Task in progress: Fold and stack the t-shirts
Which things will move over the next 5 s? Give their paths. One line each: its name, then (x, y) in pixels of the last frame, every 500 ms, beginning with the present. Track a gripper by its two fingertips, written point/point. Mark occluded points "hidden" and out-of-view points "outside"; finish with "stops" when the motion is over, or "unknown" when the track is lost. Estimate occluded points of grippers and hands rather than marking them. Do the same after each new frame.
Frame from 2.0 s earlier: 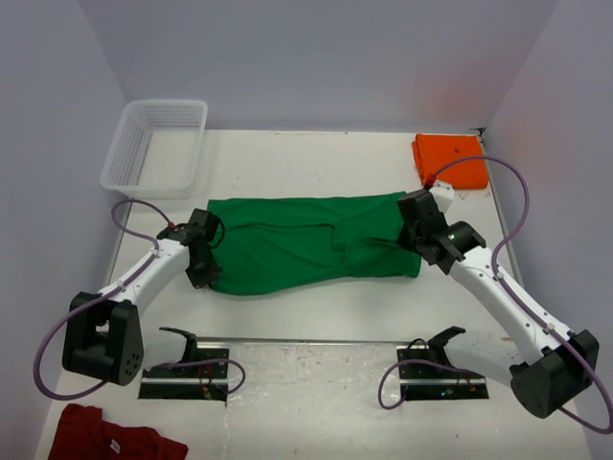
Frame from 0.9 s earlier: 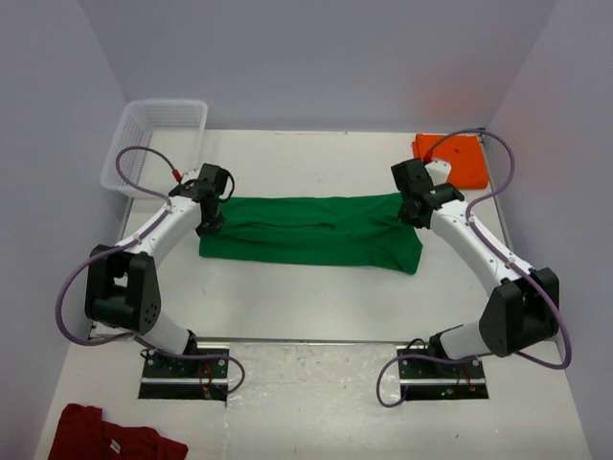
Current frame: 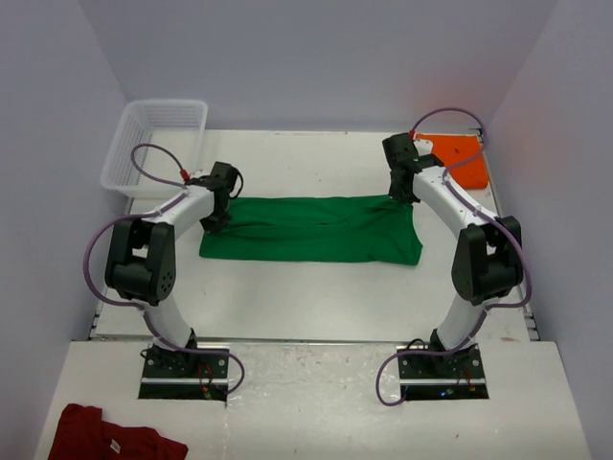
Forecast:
robot's left gripper: (211, 231)/(212, 230) (207, 227)/(221, 220) (228, 223)/(231, 221) (239, 220)/(239, 220) (304, 210)/(304, 210) (332, 220)/(332, 220) (319, 228)/(319, 228) (308, 225)/(308, 225) stops
robot's right gripper: (407, 200)/(407, 200) (404, 199)/(404, 199) (405, 201)/(406, 201) (399, 182)/(422, 187) (389, 200)/(389, 200) (391, 232)/(395, 233) (401, 235)/(416, 242) (403, 242)/(417, 248) (408, 251)/(410, 252) (424, 251)/(424, 251) (424, 234)/(424, 234)

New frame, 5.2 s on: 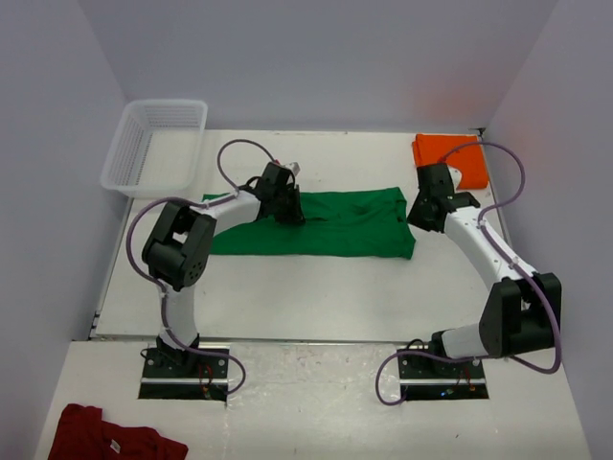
green t-shirt: (308, 224) (308, 224) (297, 218) (283, 211) (271, 204) stops
robot's left gripper: (305, 221)/(305, 221) (325, 199)/(325, 199) (356, 217)/(356, 217) (357, 207)/(357, 207) (315, 180)/(315, 180) (308, 162)/(309, 162) (247, 109)/(247, 109) (224, 166)/(224, 166) (219, 149)/(219, 149) (222, 159)/(222, 159) (229, 219)/(229, 219)
robot's right gripper: (416, 223)/(416, 223) (367, 223)/(367, 223) (376, 222)/(376, 222) (359, 239)/(359, 239) (305, 223)/(305, 223) (282, 215)/(282, 215) (261, 217)/(261, 217) (247, 235)/(247, 235) (255, 243)/(255, 243) (263, 251)/(263, 251) (303, 217)/(303, 217)

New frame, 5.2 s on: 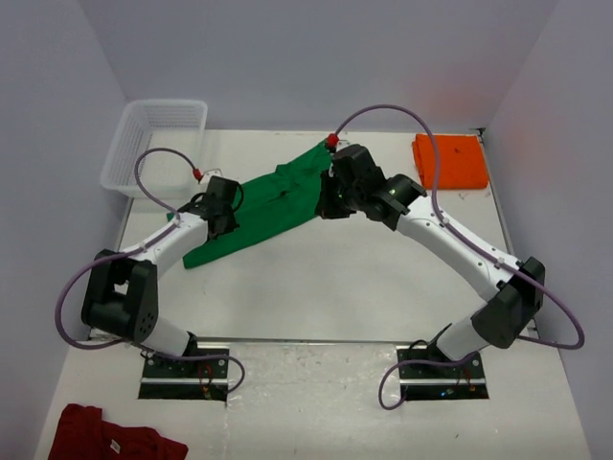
green t-shirt: (269, 204) (281, 206) (299, 216) (318, 241) (319, 241) (319, 241) (319, 241) (318, 241) (304, 227) stops
robot's left gripper: (225, 226)/(225, 226) (229, 238)/(229, 238) (280, 253)/(280, 253) (342, 287)/(342, 287) (325, 175)/(325, 175) (330, 189)/(330, 189) (336, 175)/(336, 175) (330, 181)/(330, 181) (305, 171)/(305, 171) (307, 171)/(307, 171) (312, 117)/(312, 117)
robot's right gripper: (317, 210)/(317, 210) (358, 214)/(358, 214) (374, 196)/(374, 196) (383, 196)/(383, 196) (393, 206)/(393, 206) (364, 246)/(364, 246) (329, 277)/(329, 277) (315, 293)/(315, 293) (327, 300)/(327, 300) (325, 286)/(347, 283) (341, 302)/(353, 302)

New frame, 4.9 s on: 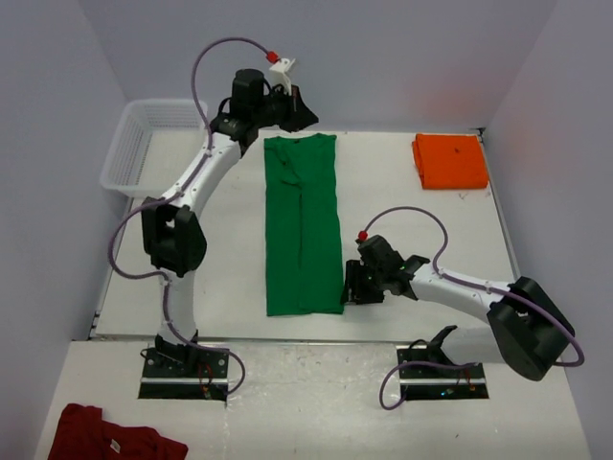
green t-shirt: (304, 225) (304, 225) (304, 225) (304, 225) (304, 226) (305, 226) (305, 226) (304, 232) (304, 239) (303, 236) (303, 221)
robot's left gripper: (318, 121)/(318, 121) (274, 198)/(274, 198) (264, 244)/(265, 244) (265, 291)/(272, 290) (264, 306)/(270, 304) (271, 308)/(276, 306) (275, 309)/(278, 308) (275, 313)/(275, 313) (268, 324)/(268, 324) (267, 319)/(267, 319) (282, 253)/(282, 253)
robot's right gripper: (342, 301)/(355, 302) (334, 304)/(344, 305) (337, 307)/(337, 307) (339, 307)/(339, 307) (340, 307)/(340, 307) (341, 308)/(341, 308) (341, 308)/(341, 308) (342, 311)/(342, 311) (343, 322)/(343, 322) (341, 321)/(341, 321) (332, 252)/(332, 252)

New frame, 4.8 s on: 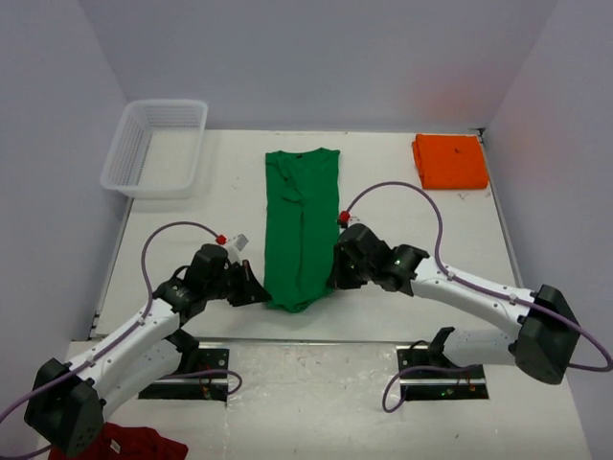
green t-shirt: (302, 229) (304, 212) (301, 207) (297, 203) stops
robot's left gripper: (270, 296)/(270, 296) (280, 224)/(280, 224) (275, 207)/(275, 207) (268, 200)/(268, 200) (284, 199)/(284, 199) (300, 211)/(300, 211) (307, 210)/(307, 210) (302, 207)/(302, 207) (297, 189)/(297, 189) (278, 221)/(278, 221) (268, 223)/(268, 223)
robot's right gripper: (329, 282)/(329, 282) (333, 231)/(333, 231) (331, 209)/(331, 209) (332, 198)/(346, 198) (335, 202)/(335, 202) (311, 234)/(311, 234) (316, 259)/(316, 259) (323, 264)/(323, 264) (327, 263)/(343, 264) (325, 258)/(333, 260) (324, 251)/(330, 253)

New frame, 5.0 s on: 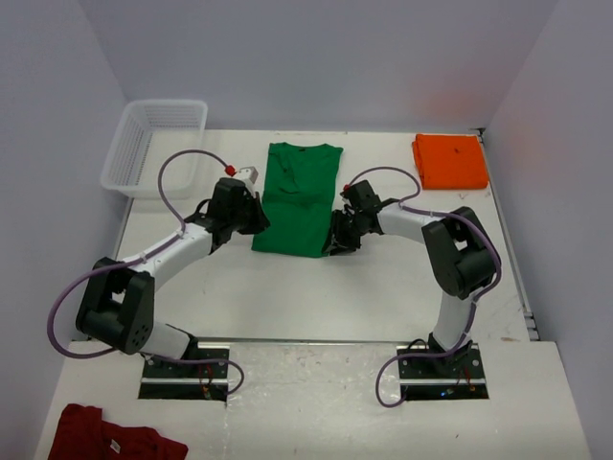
green t-shirt: (297, 200) (297, 200) (298, 200) (298, 200) (298, 200) (292, 215) (299, 237) (303, 234) (302, 222) (298, 211) (295, 206)
robot's left gripper: (269, 223)/(269, 223) (254, 246)/(257, 245) (249, 249)/(257, 246) (250, 250)/(258, 247) (258, 244)/(258, 244) (267, 267)/(267, 267) (279, 298)/(279, 298) (273, 284)/(273, 284) (262, 217)/(262, 217) (262, 193)/(262, 193) (244, 159)/(251, 158)
robot's right gripper: (324, 251)/(330, 253) (327, 252)/(327, 252) (327, 253)/(327, 253) (327, 253)/(327, 253) (327, 253)/(327, 253) (335, 259)/(335, 259) (348, 288)/(348, 288) (353, 284)/(353, 284) (339, 209)/(339, 209) (328, 177)/(330, 177) (337, 167)/(354, 169)

